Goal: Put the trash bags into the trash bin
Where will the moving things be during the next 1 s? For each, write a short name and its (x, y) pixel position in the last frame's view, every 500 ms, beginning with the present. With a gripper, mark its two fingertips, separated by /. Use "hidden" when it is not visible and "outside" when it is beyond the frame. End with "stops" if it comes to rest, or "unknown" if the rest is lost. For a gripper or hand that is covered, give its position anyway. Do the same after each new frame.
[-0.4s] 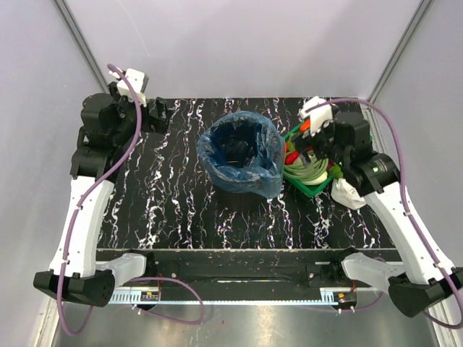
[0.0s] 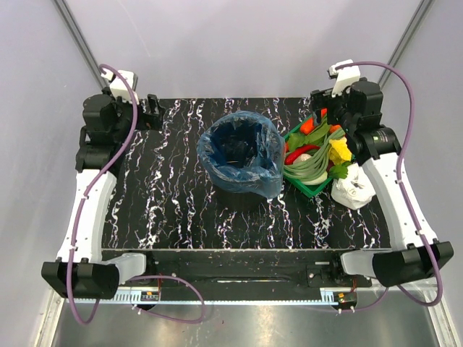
robot's right gripper: (315, 108)/(343, 100) (318, 98)/(347, 93) (320, 94)/(350, 91)

